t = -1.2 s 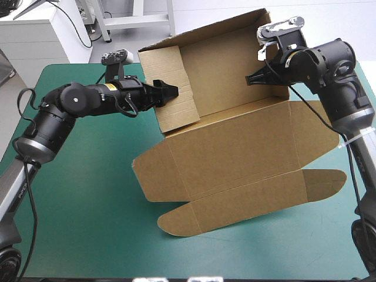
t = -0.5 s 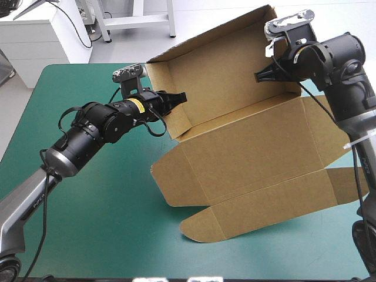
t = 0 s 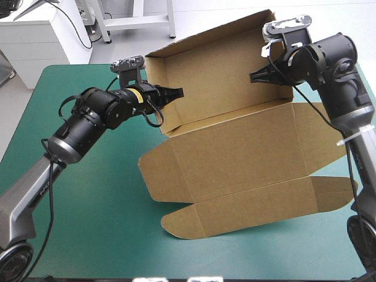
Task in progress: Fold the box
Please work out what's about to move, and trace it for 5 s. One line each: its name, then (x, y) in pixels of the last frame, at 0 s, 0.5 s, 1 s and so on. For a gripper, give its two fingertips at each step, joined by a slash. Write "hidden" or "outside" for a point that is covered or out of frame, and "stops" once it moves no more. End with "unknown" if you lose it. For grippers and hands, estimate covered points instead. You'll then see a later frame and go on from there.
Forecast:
brown cardboard box: (241, 133) (214, 165) (215, 175) (215, 184) (215, 188) (214, 186) (214, 184) (214, 184) (214, 184) (252, 163) (313, 128)
left gripper: (166, 99)/(163, 101) (165, 109)/(161, 109) (168, 118)/(164, 118) (171, 127)/(167, 127) (174, 124)/(167, 125) (176, 103)/(162, 104) (172, 82)/(153, 84) (140, 120)/(125, 110) (107, 214)/(99, 189) (97, 252)/(90, 223) (96, 254)/(90, 224)
right gripper: (277, 75)/(283, 74) (263, 119)/(267, 119) (262, 130)/(267, 130) (262, 141)/(266, 141) (258, 139)/(267, 139) (251, 121)/(269, 121) (246, 105)/(272, 105) (251, 117)/(277, 118) (255, 136)/(268, 136) outside outside

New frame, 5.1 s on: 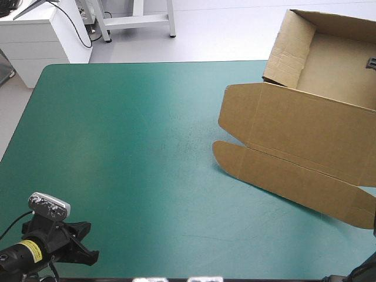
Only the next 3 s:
brown cardboard box: (323, 122) (339, 160) (338, 166) (336, 168) stops
left gripper: (96, 254)/(90, 224) (96, 254)/(91, 225) (97, 255)/(92, 225) (97, 252)/(92, 221) (97, 250)/(93, 217) (93, 241)/(89, 219) (88, 231)/(84, 221)
right gripper: outside outside outside outside (340, 115)/(362, 112) (335, 152)/(350, 149) (329, 193)/(337, 190)

